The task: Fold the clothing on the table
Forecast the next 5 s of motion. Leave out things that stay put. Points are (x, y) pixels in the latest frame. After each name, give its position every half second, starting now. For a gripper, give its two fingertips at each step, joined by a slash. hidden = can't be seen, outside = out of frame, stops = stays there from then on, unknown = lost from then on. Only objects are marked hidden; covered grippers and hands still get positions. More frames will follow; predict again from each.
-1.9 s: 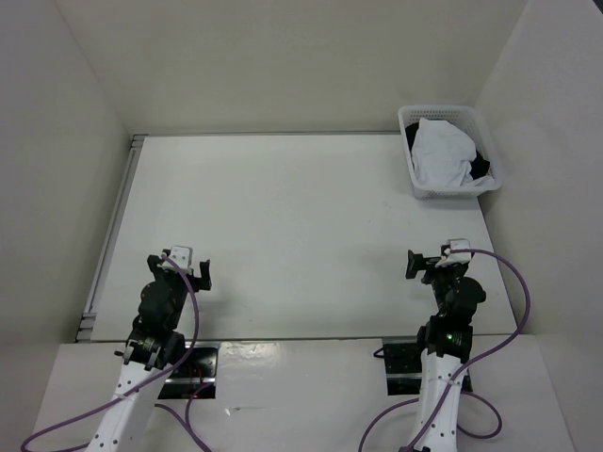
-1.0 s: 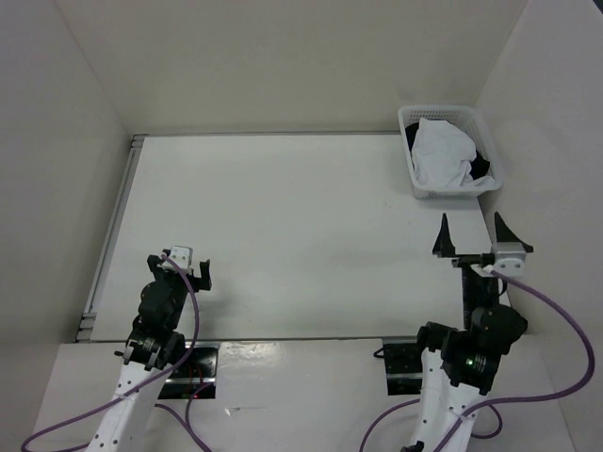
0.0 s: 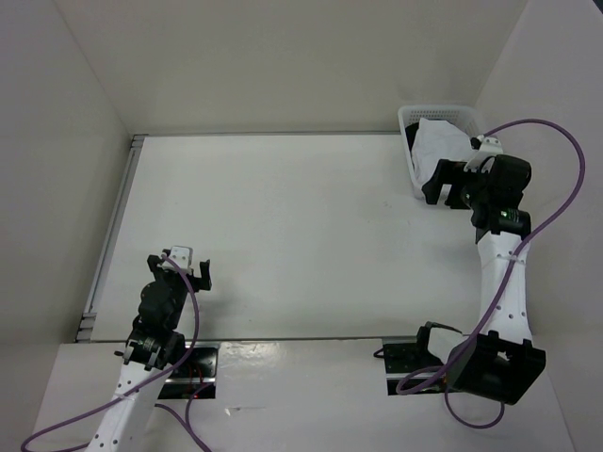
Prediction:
white cloth: (444, 154) (444, 154) (444, 154) (444, 154) (444, 154) (444, 154) (444, 154) (442, 153) (433, 145) (414, 142) (336, 212)
robot's left gripper: (176, 255)/(208, 259) (176, 255)/(208, 259) (168, 249)/(201, 252) (91, 160)/(136, 147) (173, 204)/(206, 207) (176, 198)/(209, 202) (167, 201)/(202, 205) (171, 202)/(205, 206) (172, 202)/(206, 206) stops
robot's right gripper: (424, 187)/(456, 189) (423, 195)/(455, 196) (423, 196)/(454, 196) (423, 183)/(454, 184) (428, 162)/(458, 163) (422, 174)/(449, 174) (423, 179)/(443, 179) (431, 176)/(431, 176) (462, 109)/(462, 109) (429, 121)/(429, 121) (362, 154)/(386, 128)

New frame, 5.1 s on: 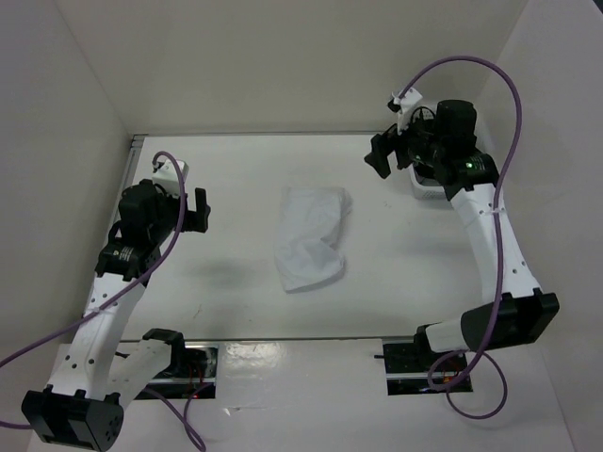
white cloth: (310, 236) (308, 238) (308, 238) (308, 238) (308, 238) (308, 238) (307, 233) (312, 230) (294, 257) (282, 273) (279, 274)
robot's left gripper: (176, 201)/(209, 207) (204, 208)/(232, 219) (250, 192)/(272, 197) (271, 191)/(288, 197) (275, 194)/(290, 198) (284, 196)/(288, 198) (289, 189)/(289, 189) (352, 148)/(352, 148) (268, 198)/(268, 198) (238, 239)/(238, 239) (221, 238)/(221, 238)
robot's right gripper: (365, 158)/(390, 136) (361, 230)/(384, 212) (383, 232)/(411, 214) (381, 233)/(408, 216) (381, 233)/(408, 215) (381, 232)/(408, 215) (390, 223)/(421, 210) (409, 212)/(444, 206) (411, 209)/(447, 203) (366, 220)/(389, 208) (321, 252)/(332, 239)

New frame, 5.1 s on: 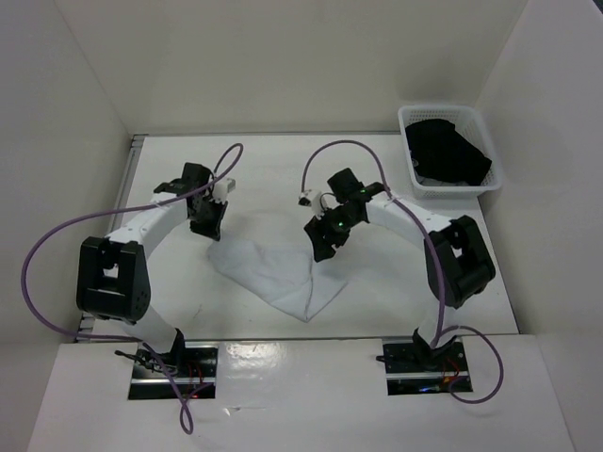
white cloth: (279, 274) (274, 271) (272, 270) (272, 270) (272, 270) (273, 270) (274, 254) (277, 223) (282, 250) (287, 277) (293, 273)
robot's left gripper: (218, 238)/(218, 238) (209, 238)/(209, 238) (210, 238)/(210, 238) (210, 238)/(210, 238) (211, 239)/(211, 239) (211, 239)/(211, 239) (214, 233)/(214, 233) (204, 183)/(204, 183) (200, 214)/(200, 214) (207, 269)/(207, 269) (223, 233)/(223, 233)
robot's right gripper: (316, 259)/(325, 246) (310, 270)/(317, 260) (303, 265)/(309, 256) (300, 262)/(306, 252) (297, 269)/(302, 262) (296, 266)/(298, 264) (302, 242)/(302, 242) (339, 182)/(339, 182) (366, 187)/(366, 187) (382, 240)/(382, 240) (367, 218)/(367, 218)

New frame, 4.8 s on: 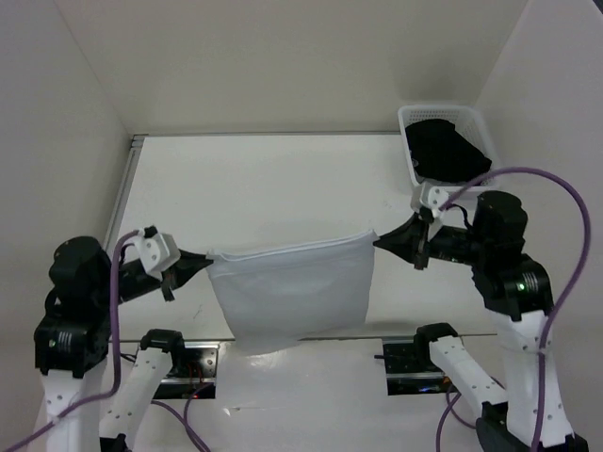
white cloth: (290, 293) (296, 251) (293, 247) (301, 236) (303, 234) (303, 234) (303, 234) (303, 234) (301, 235) (298, 238) (295, 240)
robot's left gripper: (213, 256)/(213, 256) (230, 217)/(230, 217) (233, 198)/(233, 198) (212, 179)/(234, 187) (190, 176)/(218, 188) (180, 216)/(209, 225) (180, 222)/(209, 231) stops
robot's right gripper: (374, 237)/(374, 237) (357, 199)/(357, 199) (339, 190)/(339, 190) (332, 173)/(352, 163) (326, 200)/(349, 179) (333, 250)/(348, 224) (333, 276)/(345, 251) (334, 280)/(346, 256) (331, 283)/(341, 259) (329, 291)/(334, 268) (328, 297)/(332, 275)

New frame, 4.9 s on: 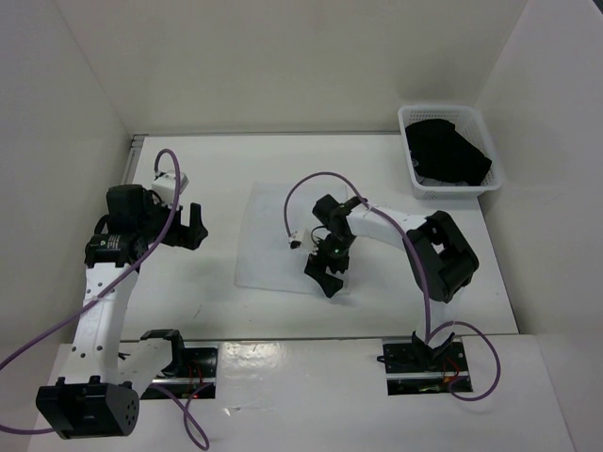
robot's left gripper: (177, 223)/(207, 232) (177, 223)/(207, 232) (178, 223)/(207, 232) (200, 215)/(223, 218) (223, 186)/(240, 189) (234, 181)/(250, 183) (248, 183)/(260, 186) (261, 185)/(266, 186) (261, 187)/(261, 187) stops
robot's right gripper: (328, 296)/(332, 274) (328, 294)/(332, 271) (333, 266)/(345, 242) (340, 224)/(360, 205) (346, 203)/(360, 194) (341, 192)/(350, 187) (344, 194)/(353, 190) (344, 193)/(353, 189) (342, 193)/(350, 190) (339, 184)/(347, 182) (336, 186)/(342, 185)

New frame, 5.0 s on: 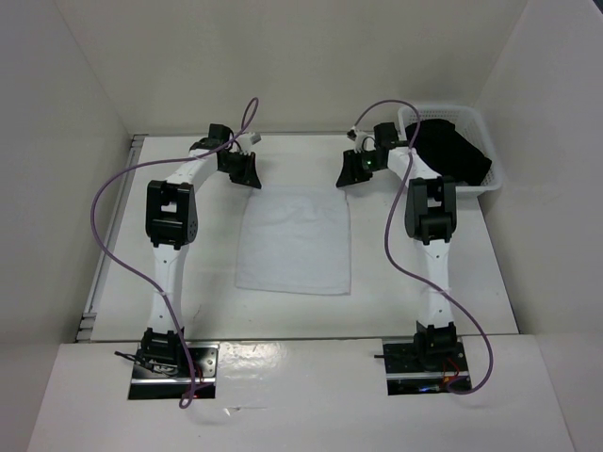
white cloth: (295, 240) (295, 241) (297, 234) (297, 211) (294, 191) (295, 201) (290, 213) (290, 211) (284, 203) (280, 197) (280, 198)
robot's left gripper: (261, 187)/(261, 187) (261, 187)/(261, 187) (260, 184)/(260, 184) (258, 151)/(258, 151) (256, 145)/(256, 145) (264, 158)/(264, 158) (244, 189)/(244, 189) (244, 179)/(244, 179) (240, 150)/(240, 150) (233, 143)/(233, 143) (232, 143)/(232, 143)
robot's right gripper: (336, 186)/(343, 185) (338, 189)/(338, 189) (340, 186)/(340, 186) (345, 157)/(345, 157) (350, 152)/(350, 152) (350, 162)/(350, 162) (343, 167)/(343, 167) (341, 170)/(341, 170) (340, 170)/(340, 170) (339, 158)/(339, 158) (337, 157)/(337, 157)

